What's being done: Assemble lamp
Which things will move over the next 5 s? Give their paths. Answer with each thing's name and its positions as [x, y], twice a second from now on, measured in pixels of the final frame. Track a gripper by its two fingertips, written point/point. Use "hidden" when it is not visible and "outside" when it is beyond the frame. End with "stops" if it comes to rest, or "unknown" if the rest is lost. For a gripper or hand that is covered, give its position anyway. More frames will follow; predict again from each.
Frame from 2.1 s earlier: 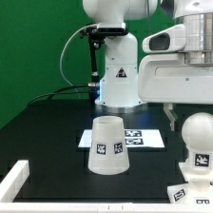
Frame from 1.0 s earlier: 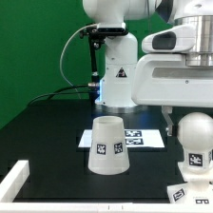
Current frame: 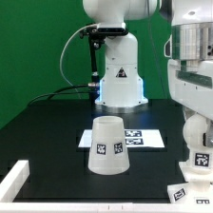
gripper: [194, 133]/[211, 144] [196, 133]/[211, 145] [187, 134]/outside [184, 136]/outside [188, 138]/outside [189, 136]/outside [192, 136]/outside [199, 136]/[207, 146] outside/[203, 146] [203, 136]/[211, 147] [194, 139]/outside

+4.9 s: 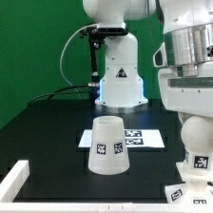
white lamp bulb: [199, 144] [199, 144] [198, 144] [199, 144] [199, 144] [200, 144] [198, 143] [201, 142] [200, 141] [190, 142] [190, 142]
white lamp base: [194, 187] [194, 187] [194, 187] [194, 187] [194, 187] [196, 187] [196, 187] [196, 185] [193, 184] [188, 186] [188, 186]
gripper: [195, 139]/outside [183, 135]/outside [180, 137]/outside [182, 139]/outside [184, 138]/outside [180, 135]/outside [183, 135]/outside [196, 135]/[208, 144] [208, 133]/[206, 142] [208, 125]/[208, 135] [203, 102]/[206, 106]

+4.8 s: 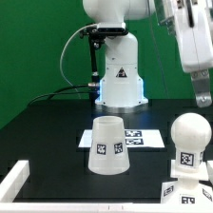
white conical lamp shade: [109, 146] [109, 146] [109, 146] [109, 146] [109, 146] [109, 146] [105, 146] [106, 147] [114, 124] [135, 76] [150, 73]
gripper: [203, 99]/[205, 102] [203, 102]/[206, 107] [161, 90]/[177, 91] [157, 92]/[174, 92] [127, 107]/[150, 111] [111, 121]/[134, 126] [105, 139]/[128, 148] [111, 141]/[121, 145] [121, 126]/[123, 126] [145, 64]/[147, 64] [153, 61]/[154, 61]

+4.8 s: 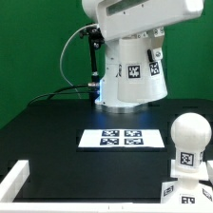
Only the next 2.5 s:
white conical lamp shade: [141, 70] [163, 79] [186, 88] [194, 110] [193, 128] [190, 146]
gripper: [151, 61]/[153, 60] [179, 57]/[181, 56] [204, 78]/[206, 78] outside [211, 106]/outside [186, 72]/outside

